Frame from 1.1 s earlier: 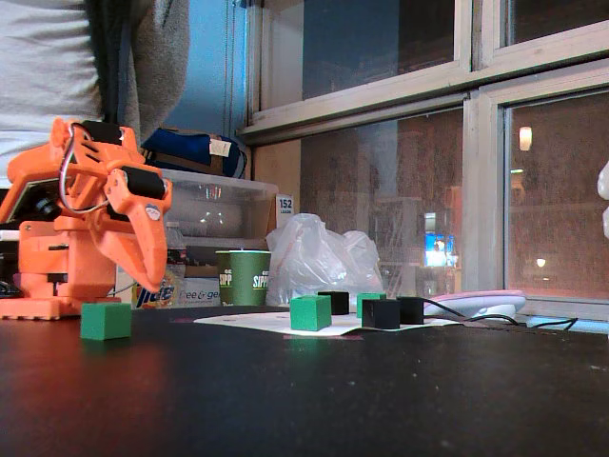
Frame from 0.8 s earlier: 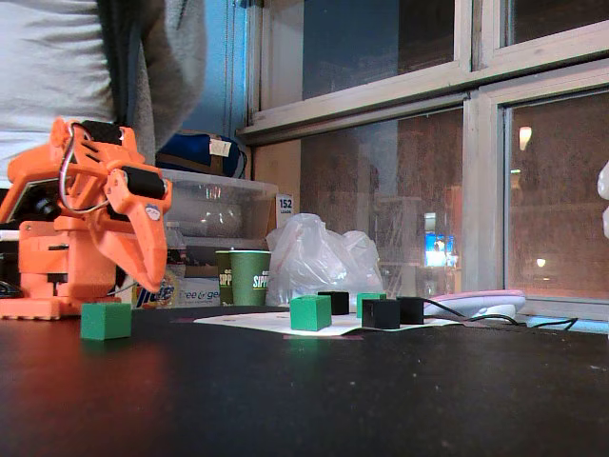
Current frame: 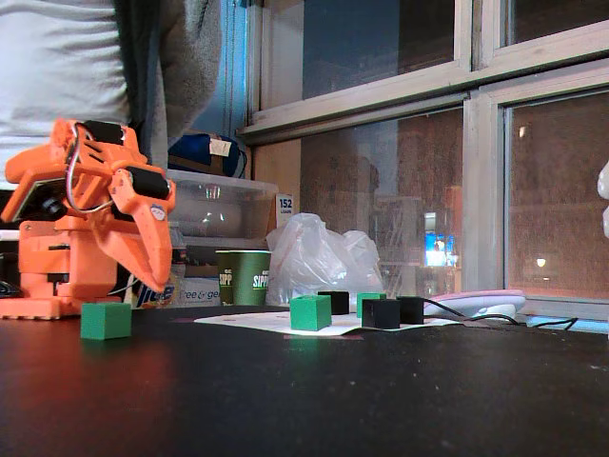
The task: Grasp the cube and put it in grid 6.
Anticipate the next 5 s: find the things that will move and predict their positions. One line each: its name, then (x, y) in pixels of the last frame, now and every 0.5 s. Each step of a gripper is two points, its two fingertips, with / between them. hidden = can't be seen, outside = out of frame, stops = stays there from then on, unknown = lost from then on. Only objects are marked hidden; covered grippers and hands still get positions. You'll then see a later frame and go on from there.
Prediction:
orange robot gripper: (157, 291)/(163, 288) (161, 293)/(167, 289) (140, 232)/(147, 229) (131, 210)/(138, 208) (115, 195)/(123, 193) (77, 211)/(93, 208) (64, 245)/(111, 240) (68, 285)/(118, 281) (74, 296)/(127, 294) (71, 302)/(120, 300) (69, 313)/(102, 311)

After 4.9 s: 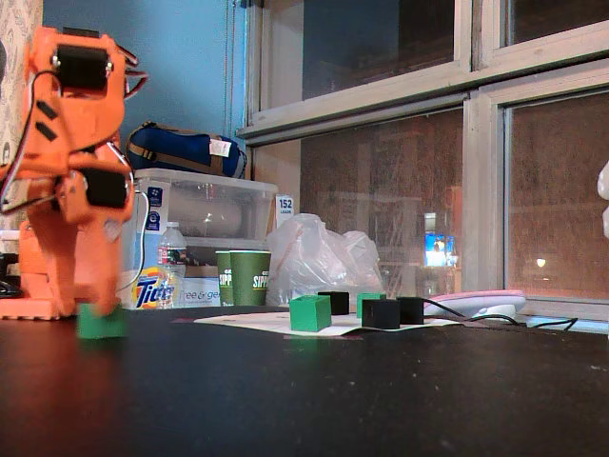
green cube: (102, 321) (90, 316) (92, 316) (92, 316) (92, 316) (92, 316) (84, 316) (51, 318) stops
orange robot gripper: (67, 316)/(105, 314) (81, 300)/(90, 299) (85, 307)/(137, 307) (90, 274)/(137, 277) (94, 258)/(151, 276) (56, 268)/(115, 278) (66, 300)/(121, 302) (106, 298)/(131, 290) (176, 281)/(186, 277) (154, 294)/(162, 290) (132, 307)/(139, 304)

